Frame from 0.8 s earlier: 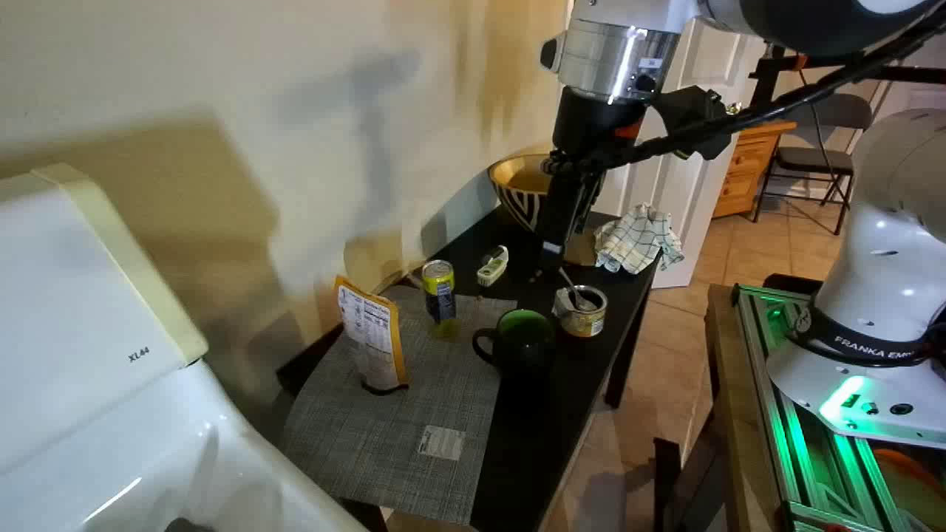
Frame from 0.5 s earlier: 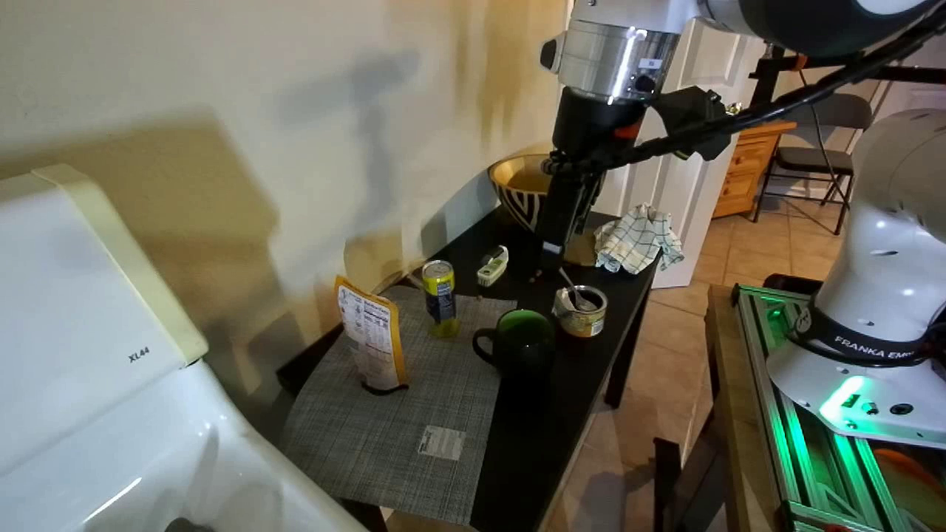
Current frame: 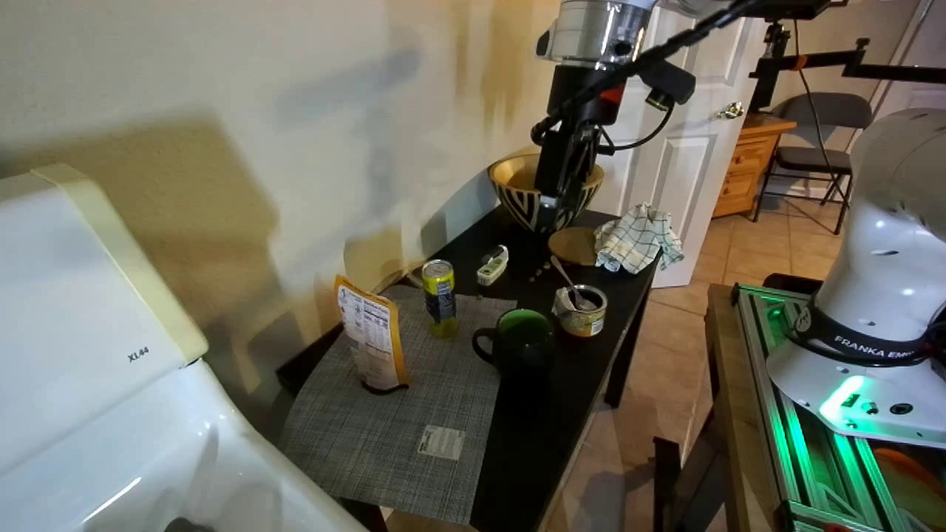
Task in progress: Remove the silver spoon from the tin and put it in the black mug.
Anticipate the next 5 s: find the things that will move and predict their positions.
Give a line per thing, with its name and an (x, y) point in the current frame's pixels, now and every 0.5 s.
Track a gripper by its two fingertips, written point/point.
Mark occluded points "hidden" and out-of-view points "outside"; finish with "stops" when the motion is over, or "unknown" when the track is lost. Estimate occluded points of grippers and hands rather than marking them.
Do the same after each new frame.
gripper: (568, 210)/(548, 226) (616, 214)/(601, 208) (628, 223)/(602, 213) (612, 216)/(584, 208) (593, 232)/(561, 230) (586, 248)/(549, 251) (584, 247)/(546, 250) (576, 257)/(538, 260) (565, 271)/(542, 274) (552, 271)/(551, 271) (551, 263)/(550, 263)

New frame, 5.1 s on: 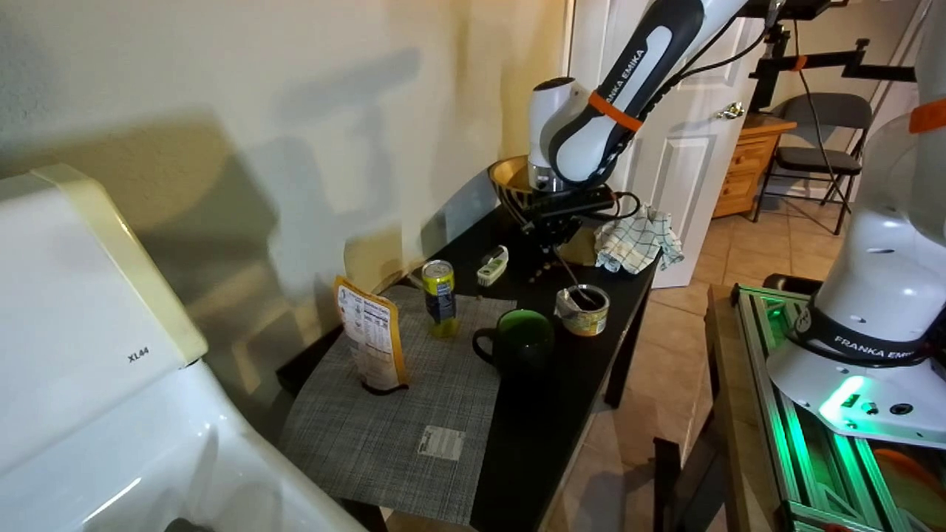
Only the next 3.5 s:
silver spoon: (573, 284) (569, 273) (569, 260) (552, 239) (523, 244) (498, 273) (501, 307) (509, 333)
gripper: (551, 259)/(550, 259) (548, 249)/(547, 249) (546, 235)/(545, 235) (528, 205)/(527, 205) (498, 213)/(497, 213) (470, 244)/(469, 244) (471, 280)/(470, 281) (488, 294)/(474, 302)

